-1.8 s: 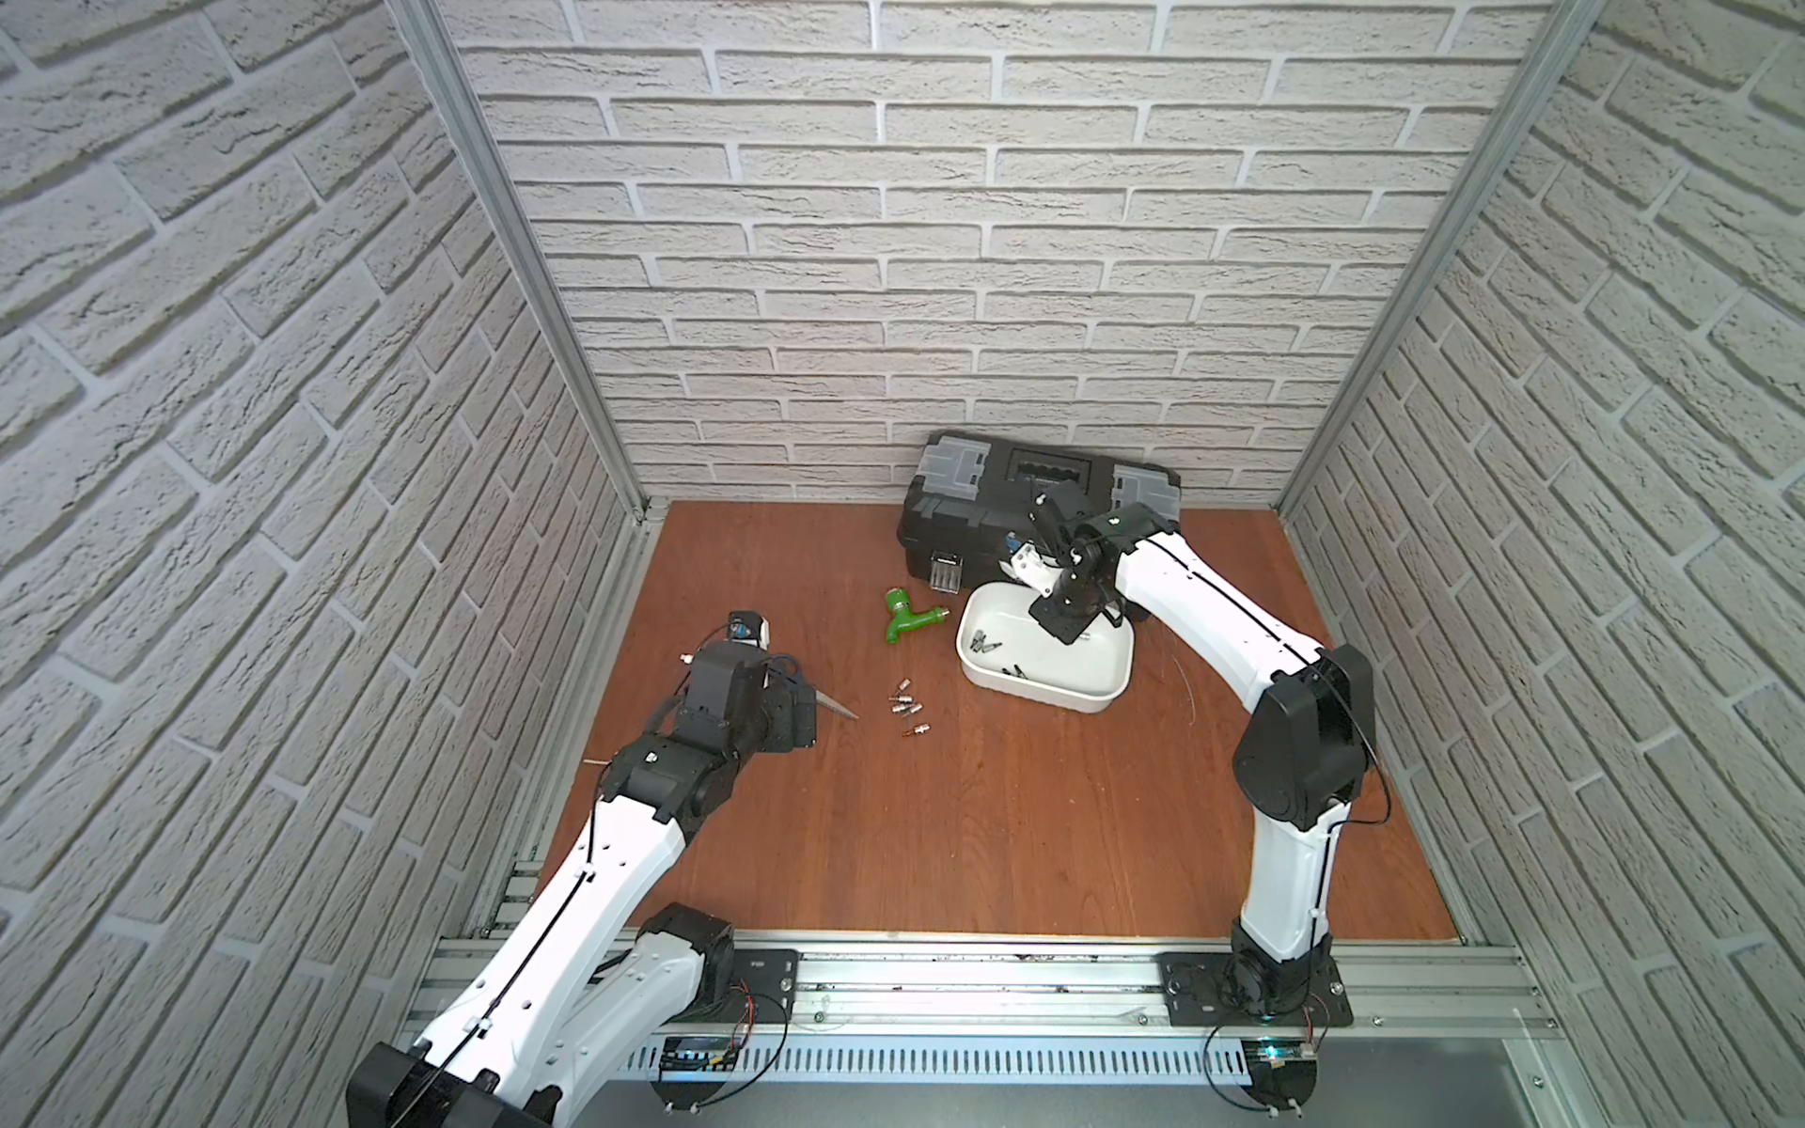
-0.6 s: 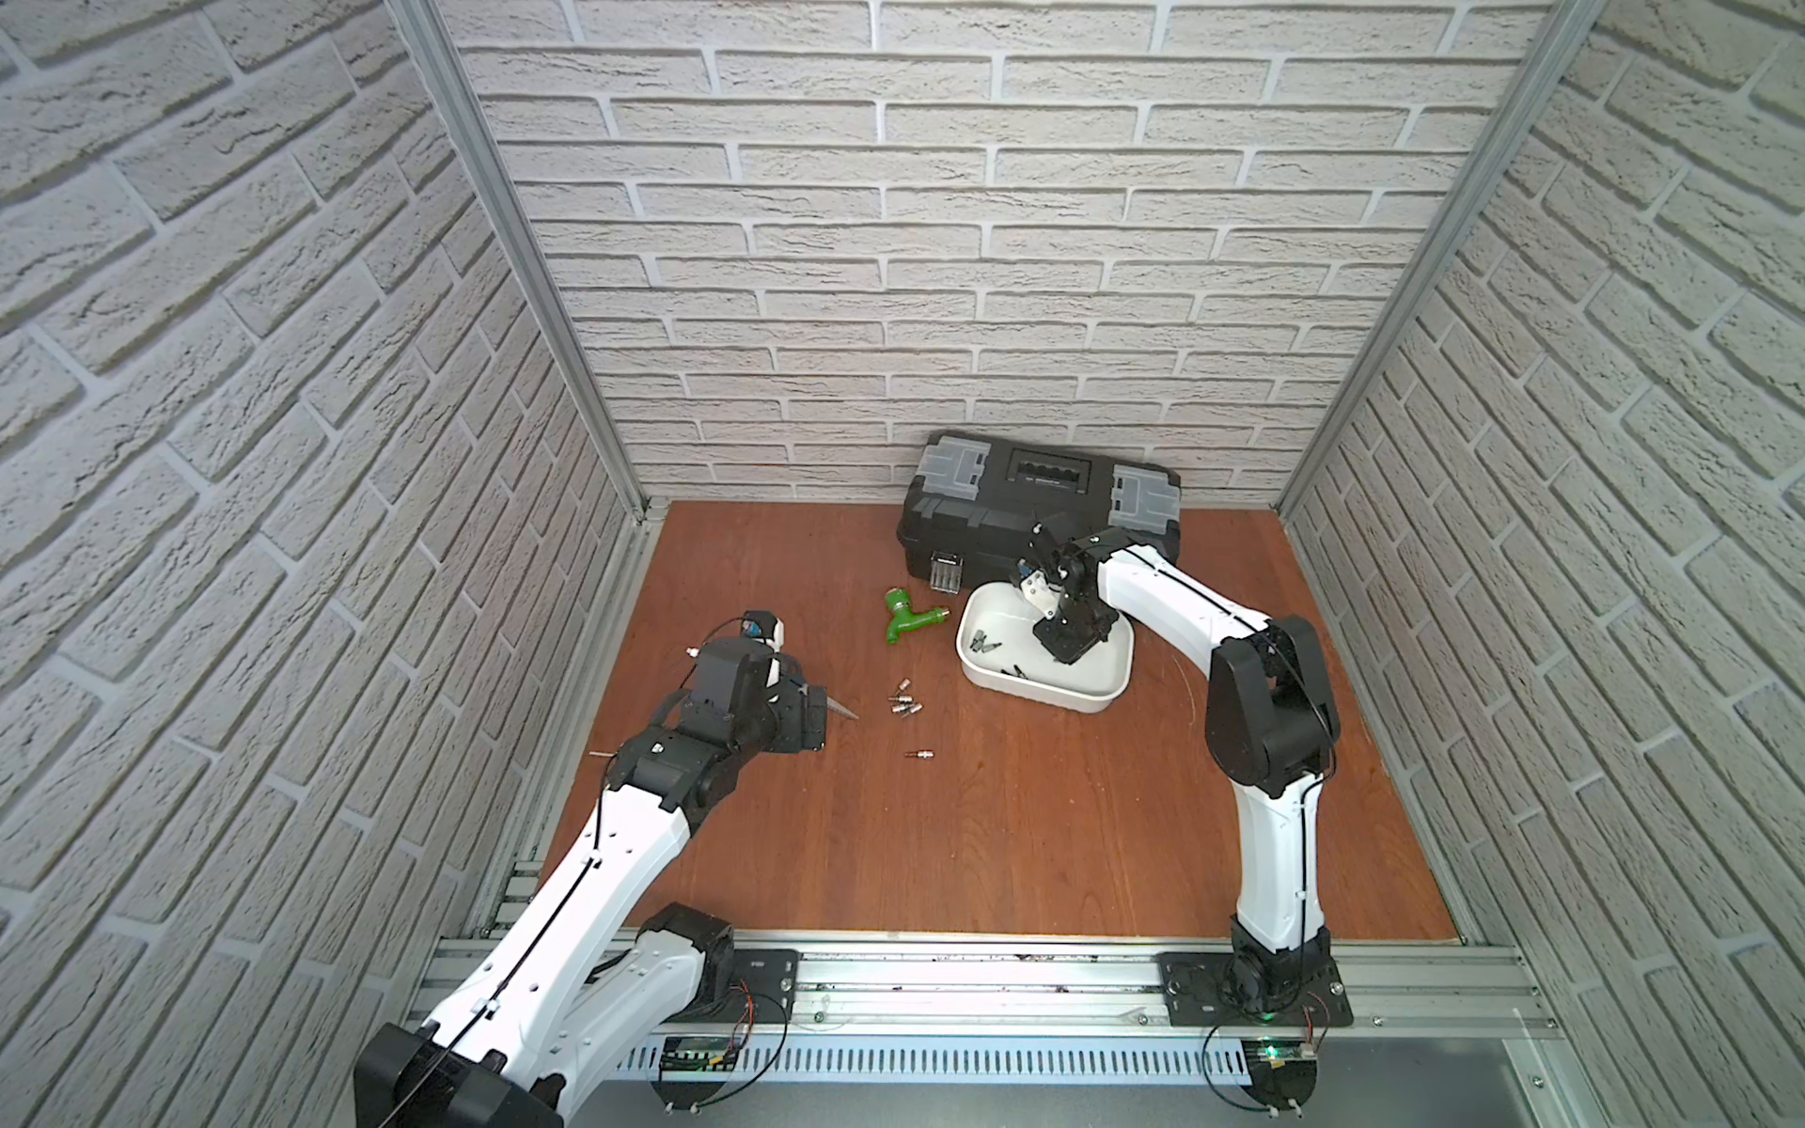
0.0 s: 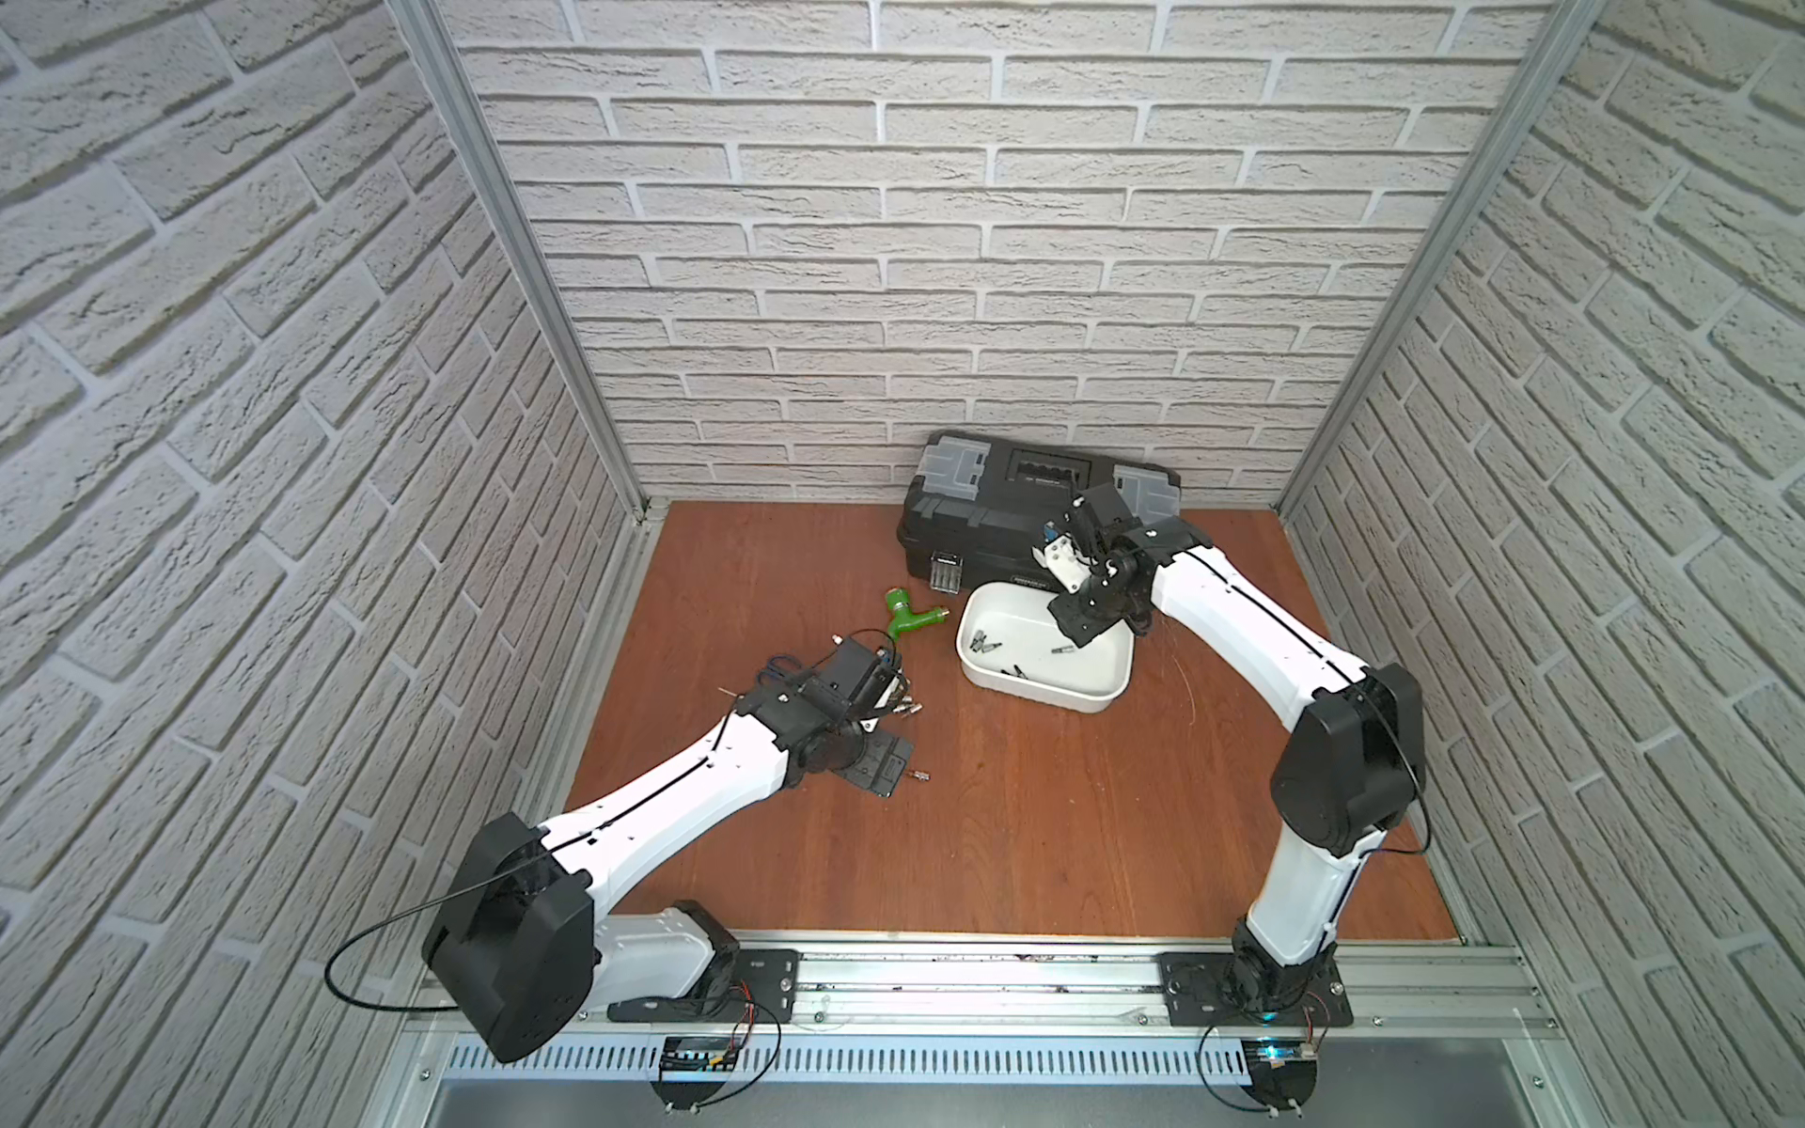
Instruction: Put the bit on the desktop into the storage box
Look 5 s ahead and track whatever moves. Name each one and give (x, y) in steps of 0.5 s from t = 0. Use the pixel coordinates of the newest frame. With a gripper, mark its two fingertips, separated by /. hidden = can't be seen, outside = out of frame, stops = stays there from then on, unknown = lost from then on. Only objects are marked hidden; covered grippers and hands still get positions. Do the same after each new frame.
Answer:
left gripper: (908, 750)/(891, 790) (917, 764)/(904, 800) (921, 777)/(909, 809) (921, 791)/(904, 816) (922, 804)/(902, 821) (921, 810)/(901, 827) (919, 815)/(901, 832) (919, 811)/(904, 826) (955, 736)/(943, 752) (991, 666)/(980, 684) (1013, 626)/(1002, 646)
right gripper: (1058, 618)/(1077, 646) (1075, 619)/(1092, 653) (1093, 623)/(1107, 660) (1103, 626)/(1117, 667) (1103, 626)/(1117, 668) (1104, 626)/(1119, 668) (1108, 626)/(1122, 668) (1122, 624)/(1133, 668) (1147, 627)/(1152, 672) (1161, 630)/(1163, 675) (1168, 632)/(1168, 677)

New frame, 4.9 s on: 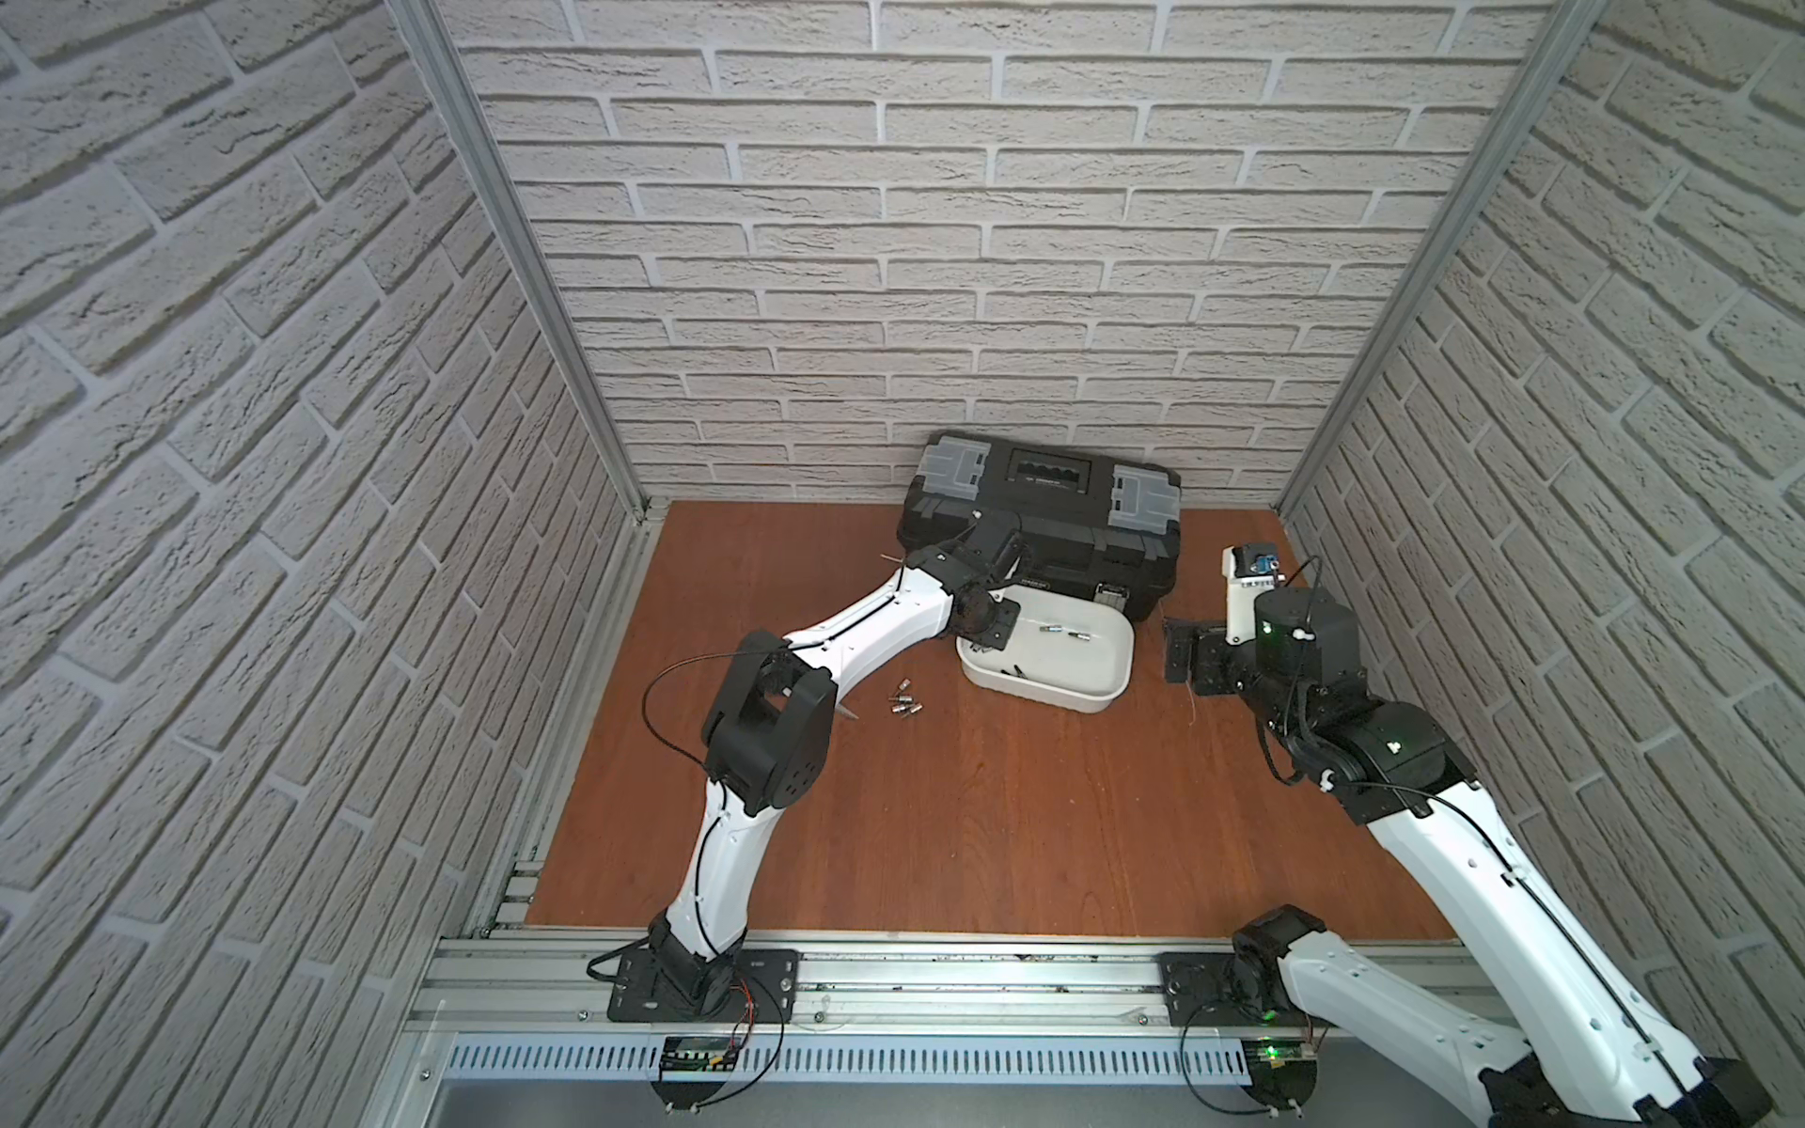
left gripper: (1012, 626)/(1001, 646) (1018, 628)/(1007, 648) (1025, 627)/(1010, 653) (1017, 626)/(1000, 654) (946, 661)/(929, 685) (919, 669)/(902, 691) (920, 664)/(902, 683) stops

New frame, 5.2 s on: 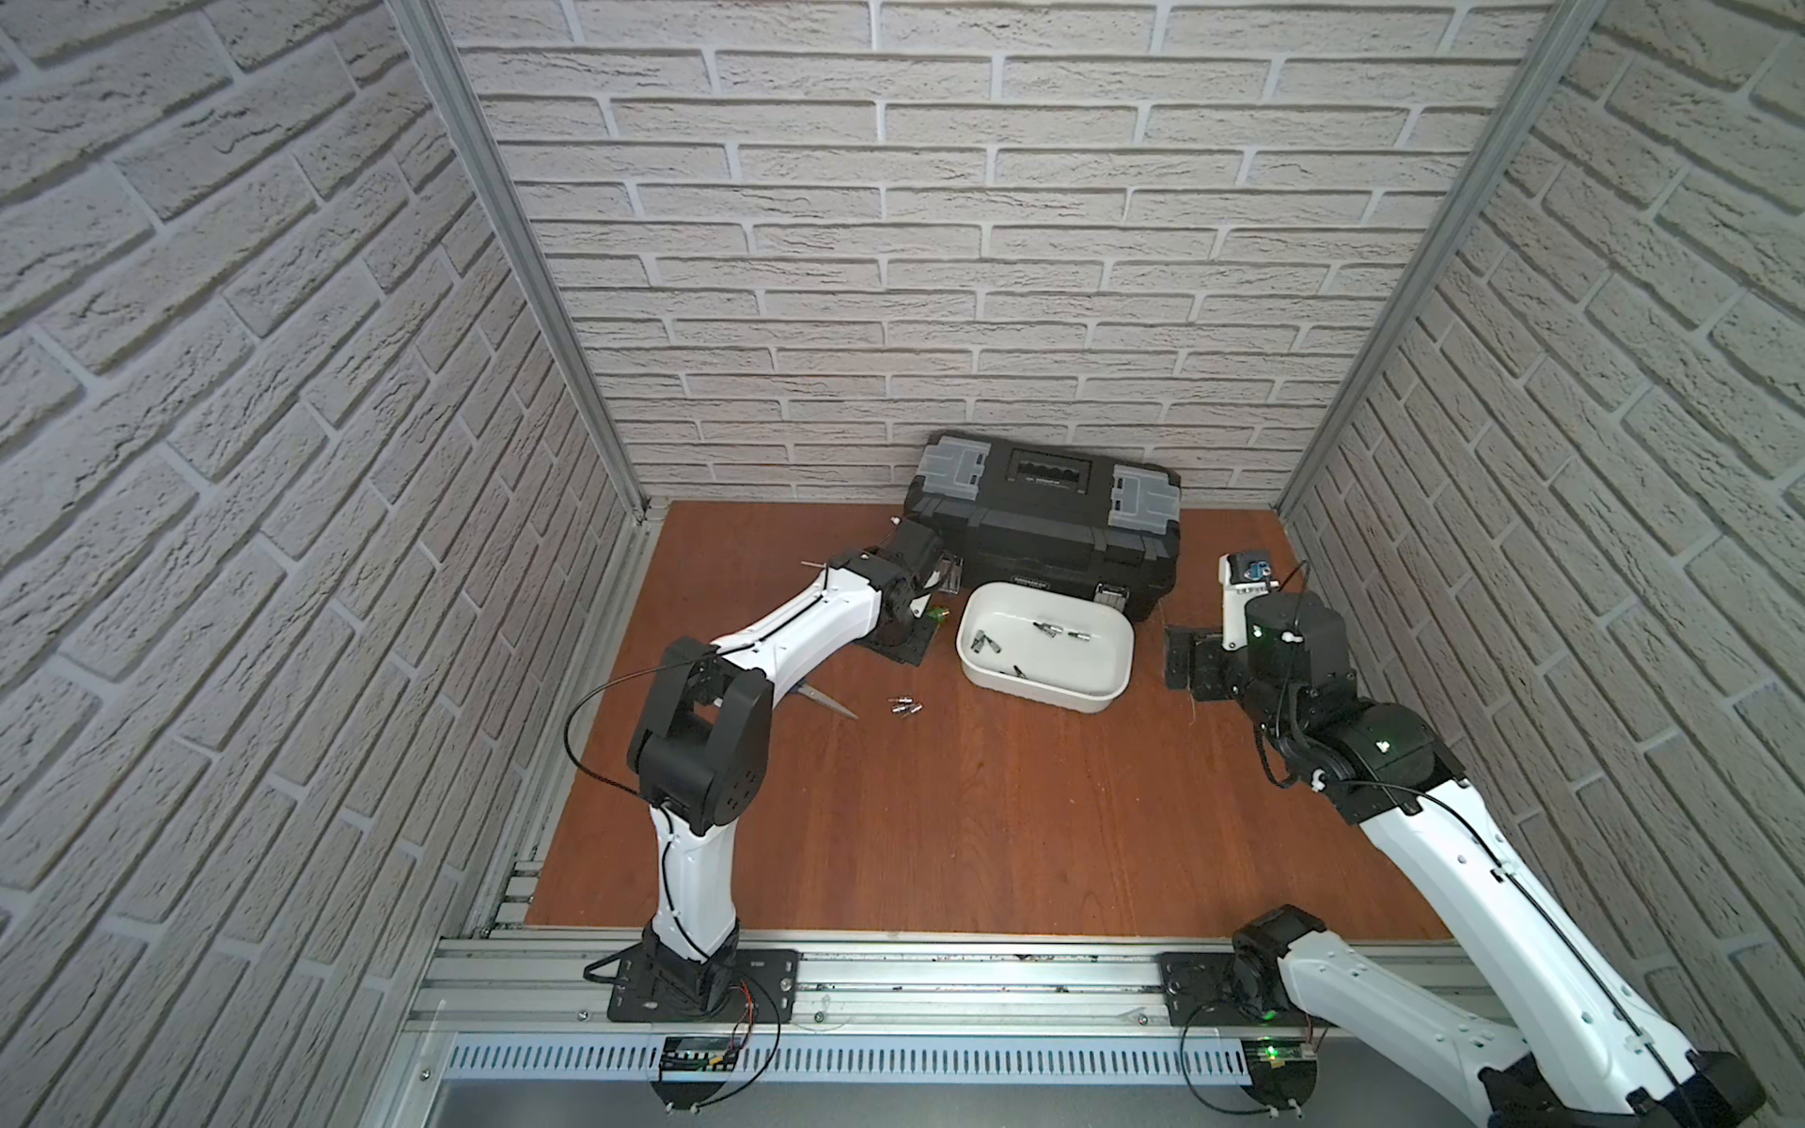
left gripper: (922, 654)/(911, 663) (994, 615)/(983, 629) (1018, 615)/(1007, 629) (1023, 622)/(1012, 636) (1029, 618)/(1010, 640) (1036, 618)/(1014, 642) (1024, 623)/(998, 651) (969, 661)/(944, 689) (930, 690)/(906, 718) stops

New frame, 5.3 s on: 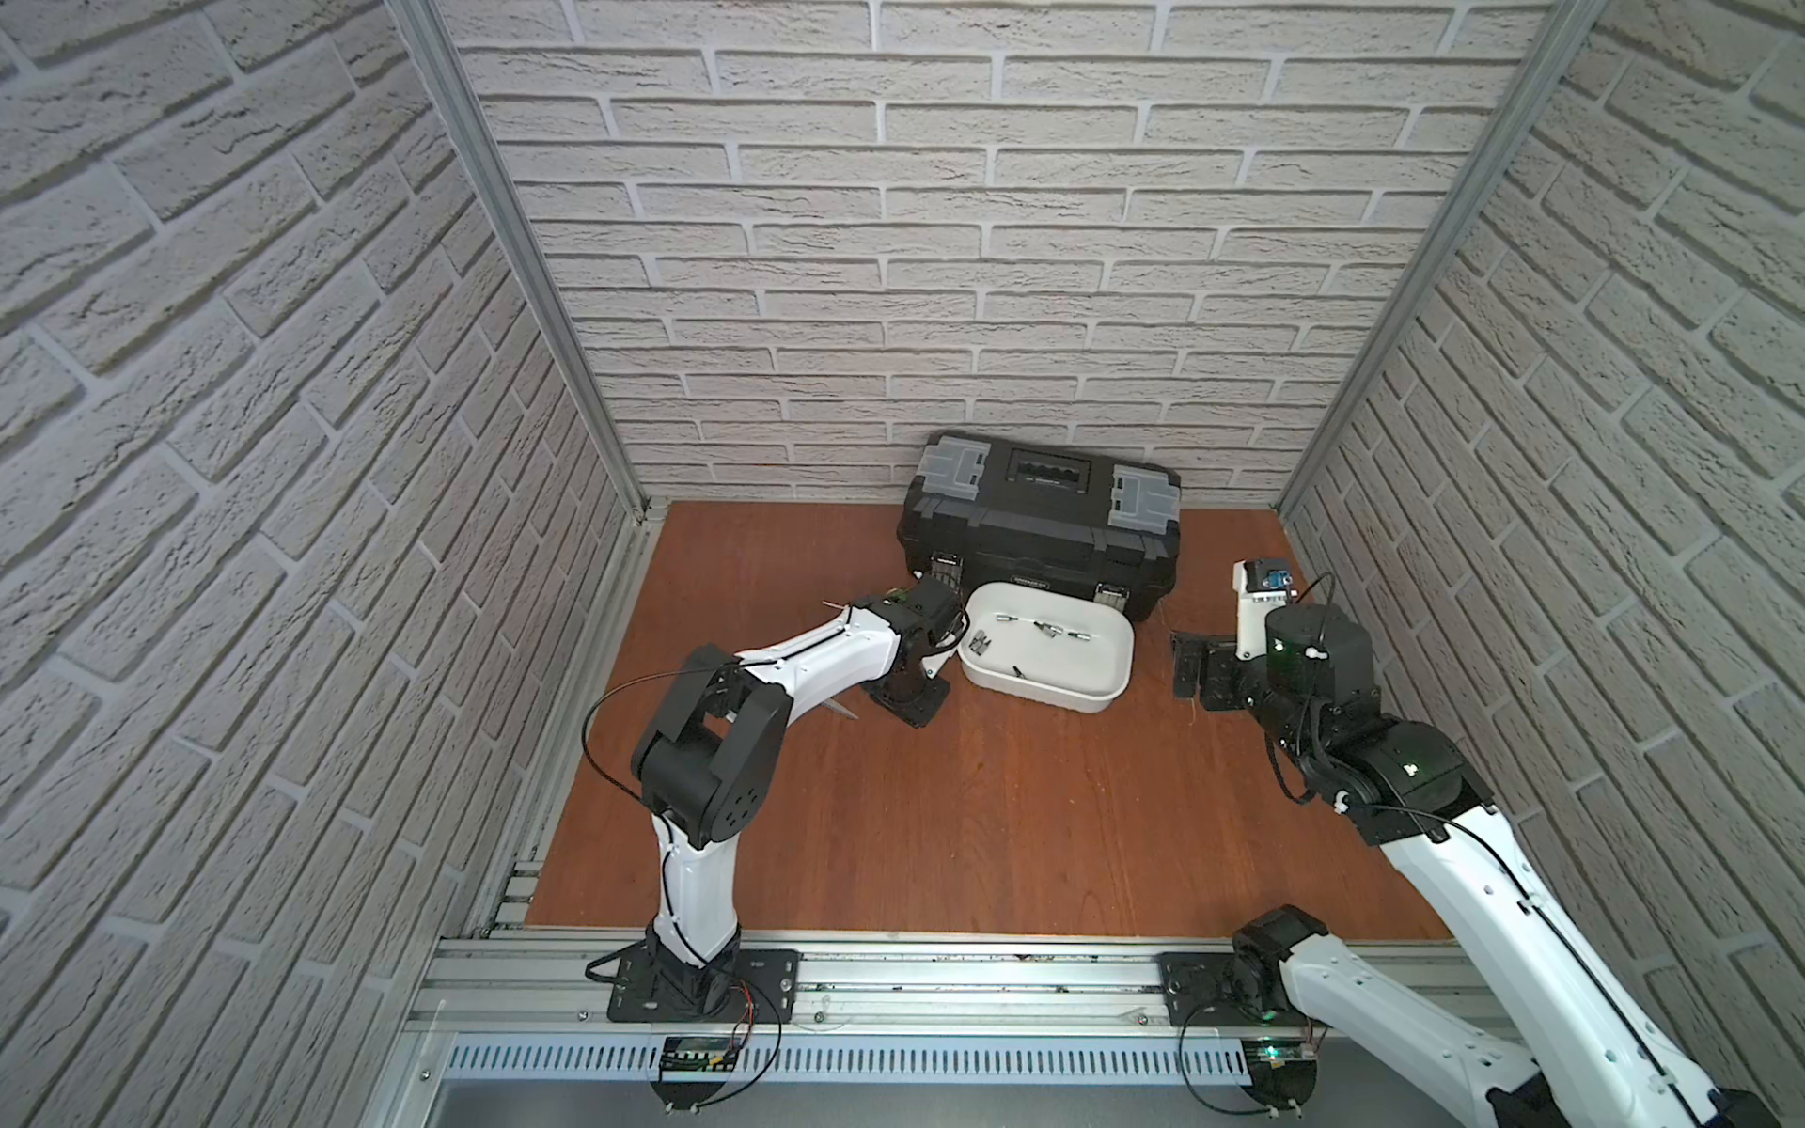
left gripper: (939, 702)/(919, 725) (942, 699)/(922, 722) (943, 702)/(925, 722) (945, 706)/(929, 722) (947, 709)/(934, 723) (951, 704)/(939, 718) (954, 675)/(943, 689) (985, 637)/(974, 651) (1018, 620)/(1007, 634) (1038, 630)/(1025, 646) (1045, 630)/(1027, 653)

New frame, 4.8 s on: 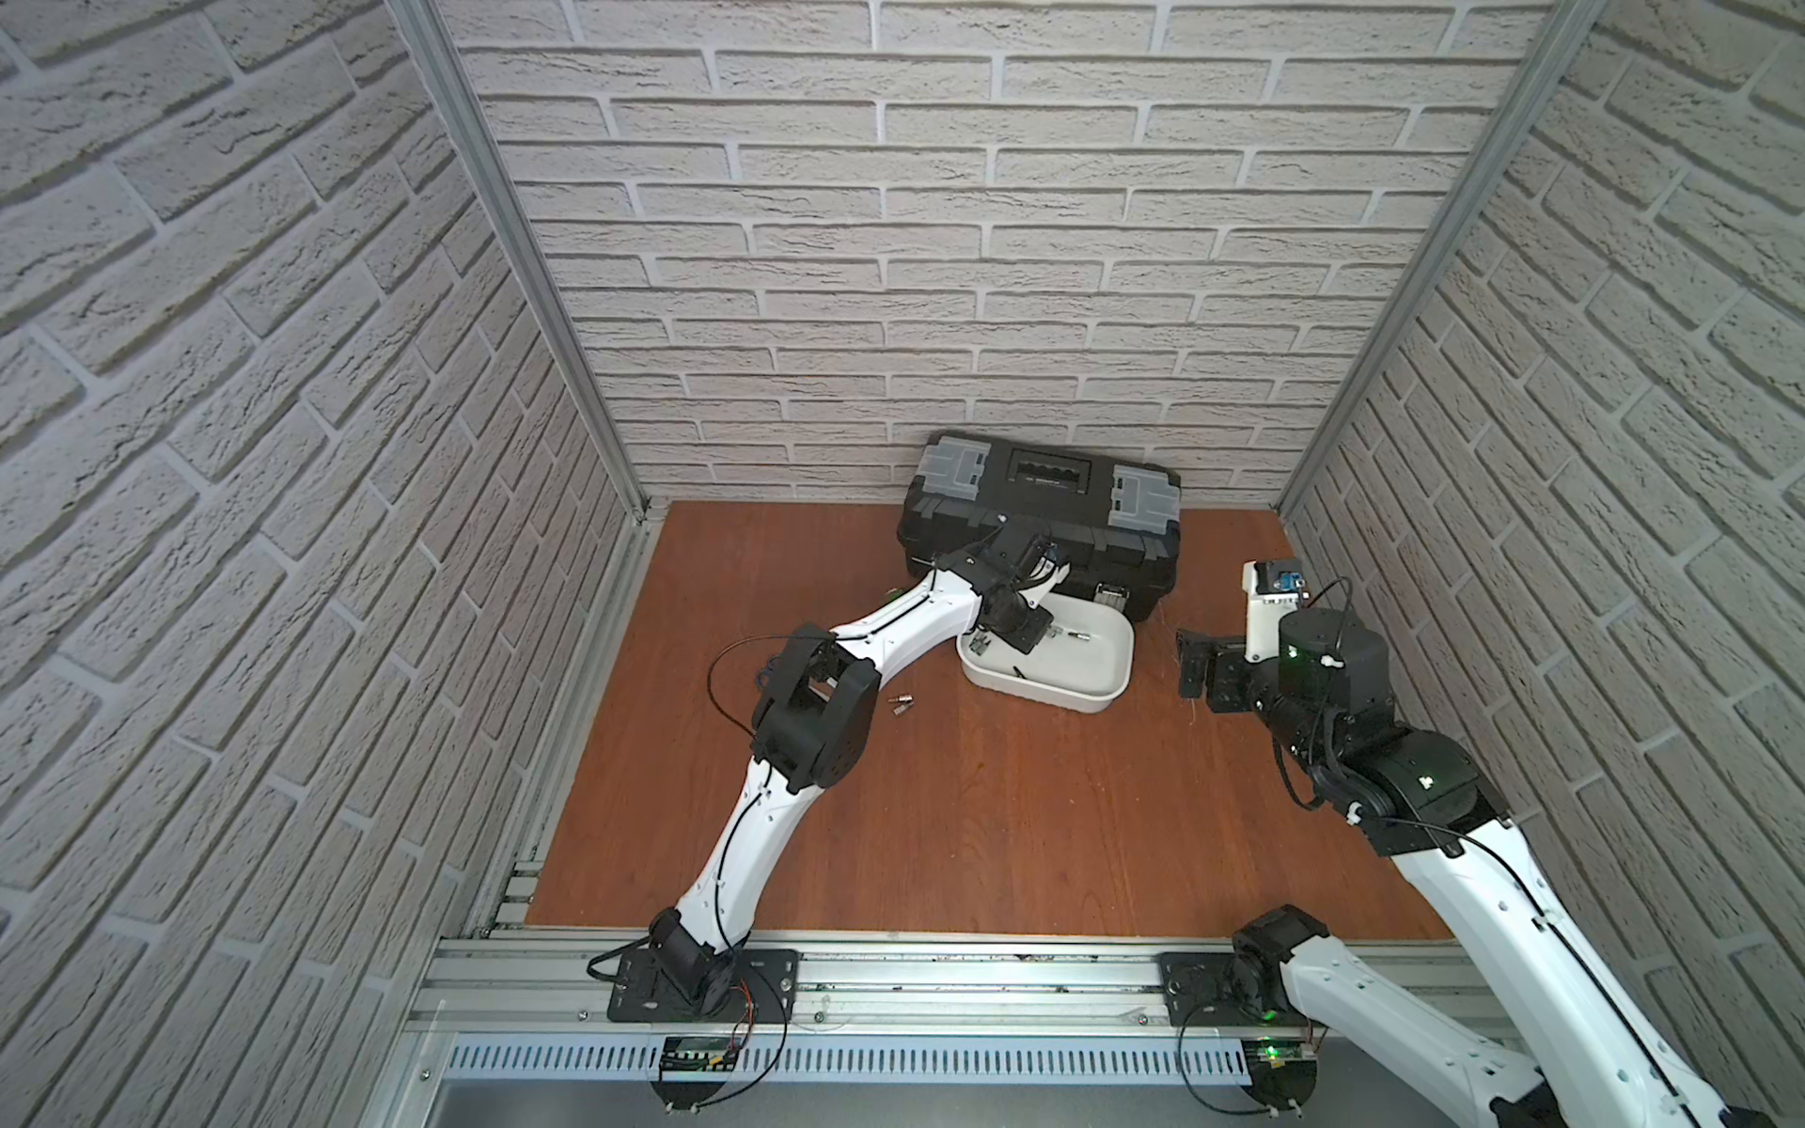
left gripper: (1043, 632)/(1027, 651) (1045, 628)/(1025, 654) (1027, 629)/(1004, 660) (955, 655)/(935, 689) (871, 678)/(862, 717) (845, 711)/(839, 751) stops
right gripper: (1179, 640)/(1182, 694) (1179, 640)/(1183, 697) (1153, 641)/(1165, 695) (1077, 645)/(1109, 689) (969, 662)/(1003, 688) (904, 681)/(930, 701) (893, 687)/(918, 705) stops

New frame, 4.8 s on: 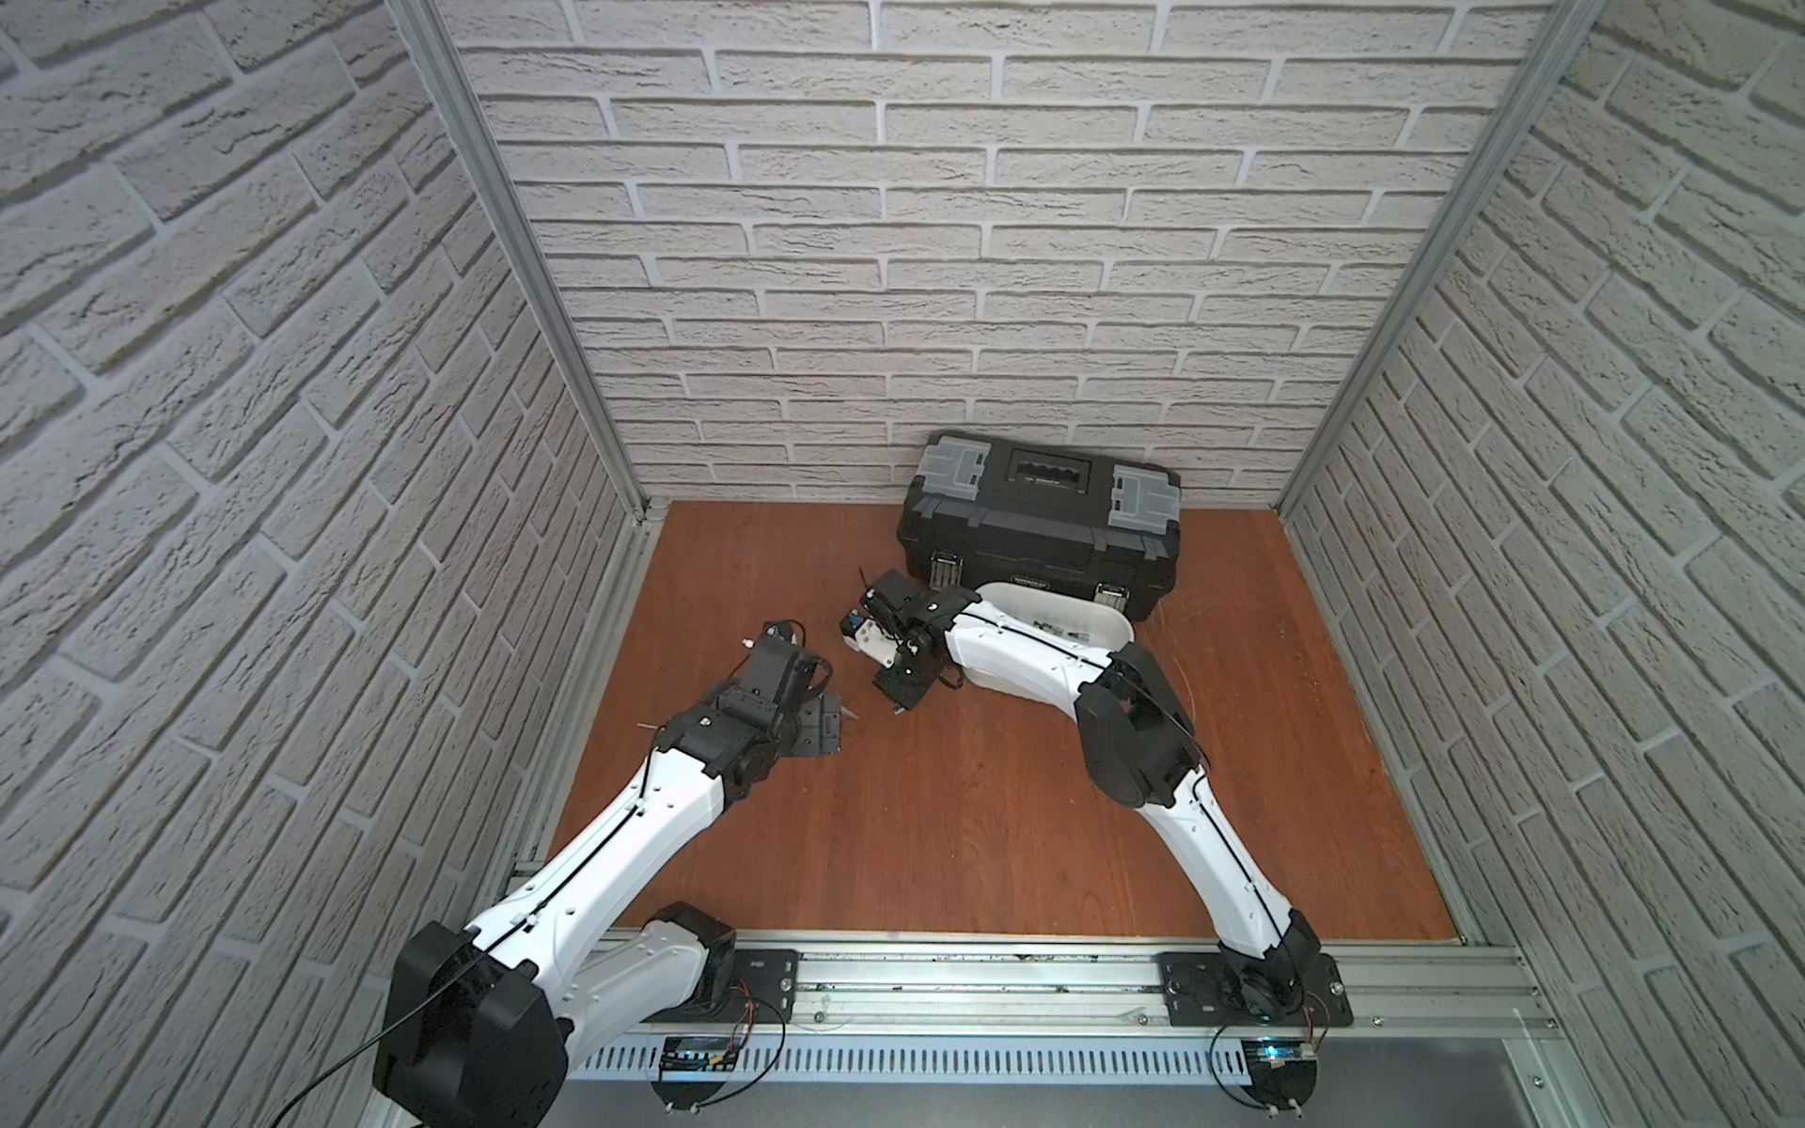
right gripper: (888, 694)/(908, 708) (891, 694)/(911, 705) (894, 694)/(912, 705) (897, 694)/(914, 705) (900, 696)/(916, 706) (904, 698)/(919, 707) (908, 699)/(919, 708) (914, 671)/(925, 682) (991, 654)/(1002, 665) (1011, 655)/(1023, 665) (989, 664)/(1004, 674)

